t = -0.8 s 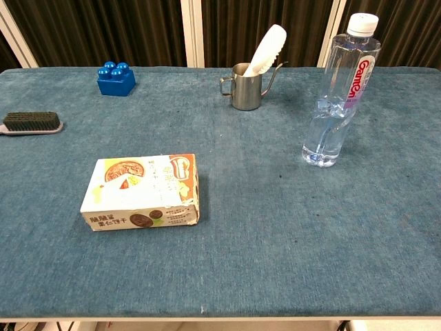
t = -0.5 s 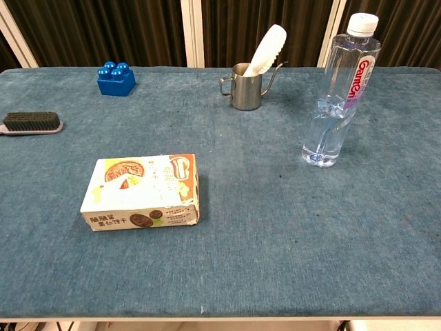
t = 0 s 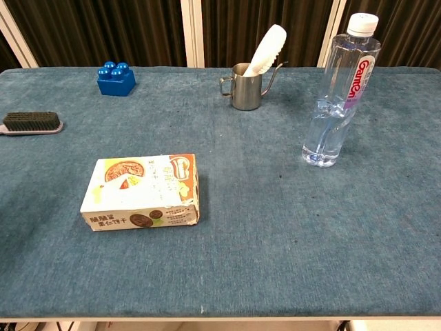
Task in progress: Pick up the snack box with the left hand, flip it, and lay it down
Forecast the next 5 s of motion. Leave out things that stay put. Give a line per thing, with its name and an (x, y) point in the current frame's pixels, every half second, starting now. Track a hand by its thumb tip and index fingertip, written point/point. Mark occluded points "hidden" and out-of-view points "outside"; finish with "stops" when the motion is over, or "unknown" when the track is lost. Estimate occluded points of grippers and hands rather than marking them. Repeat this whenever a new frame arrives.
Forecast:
white and yellow snack box: (143, 191) (143, 191) (143, 191) (143, 191) (143, 191) (173, 155) (202, 113) (180, 111) (161, 119) (144, 117) (142, 117)
left robot hand: outside (73, 187)/(121, 88) (150, 215)/(193, 133) (171, 219)/(207, 148) (172, 219)/(198, 151) (197, 174)/(217, 108) (218, 117)/(227, 58) (184, 115)/(194, 58) (160, 124)/(171, 67) (135, 126)/(146, 57) (123, 116)/(142, 37)

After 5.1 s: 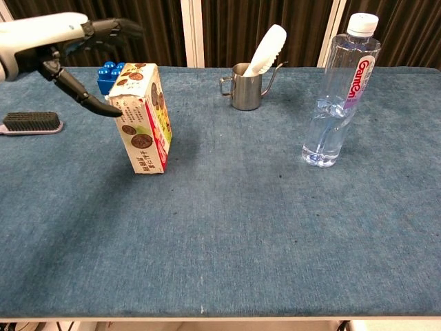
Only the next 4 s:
white and yellow snack box: (142, 117) (142, 117) (143, 117) (154, 103) (178, 99) (172, 133) (152, 141) stops
left robot hand: (121, 114)/(143, 32) (140, 118)/(170, 46) (150, 125)/(174, 74) (161, 100)/(171, 67) (169, 88)/(181, 55) (155, 140)/(168, 101) (138, 161)/(159, 94) outside outside

